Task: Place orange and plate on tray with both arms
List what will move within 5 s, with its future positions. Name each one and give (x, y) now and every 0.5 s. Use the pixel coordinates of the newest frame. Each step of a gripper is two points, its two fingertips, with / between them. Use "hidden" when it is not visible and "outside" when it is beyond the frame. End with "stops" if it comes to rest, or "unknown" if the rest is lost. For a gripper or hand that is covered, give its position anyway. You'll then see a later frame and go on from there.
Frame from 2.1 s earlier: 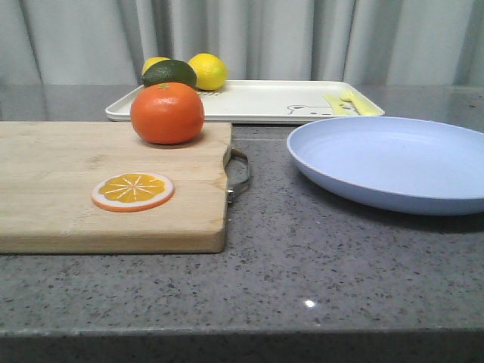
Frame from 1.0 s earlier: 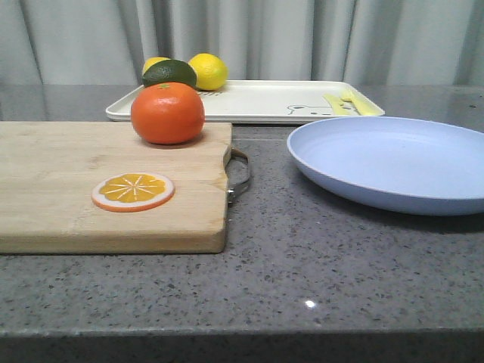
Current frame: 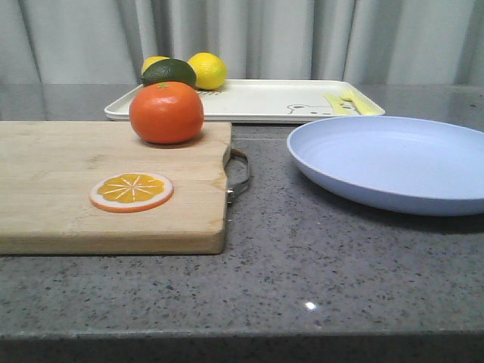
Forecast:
whole orange: (167, 113) (167, 113) (167, 113) (167, 113) (167, 113) (170, 112) (170, 115) (248, 45) (317, 71) (379, 125) (411, 73)
robot's left gripper: outside outside outside (40, 11)/(88, 1) (146, 79)/(190, 69) (155, 104)/(198, 94) (160, 105)/(195, 96) (223, 26)/(259, 9) (346, 91)/(387, 76) (373, 123)/(418, 112) (388, 65)/(440, 47)

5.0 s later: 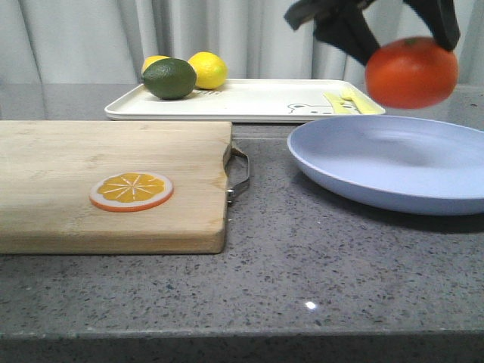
whole orange: (411, 73) (393, 108) (384, 137) stops
robot's left gripper: (388, 65)/(440, 47) (376, 91)/(428, 77) (357, 107)/(423, 93) outside outside outside outside outside outside stops

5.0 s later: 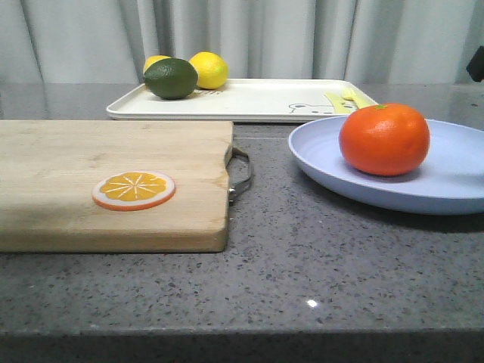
whole orange: (384, 140) (357, 129) (310, 98) (262, 66) (241, 67) (241, 77) (236, 81) (230, 82) stops
light blue plate: (404, 165) (386, 147) (335, 116) (284, 84) (260, 83) (262, 90) (262, 92) stops
robot's right gripper: outside outside (407, 76)/(410, 78) (341, 75)/(343, 77) (320, 90)/(322, 91) (321, 89)/(323, 90) (316, 80)/(331, 91) (348, 9)/(354, 12) outside outside outside

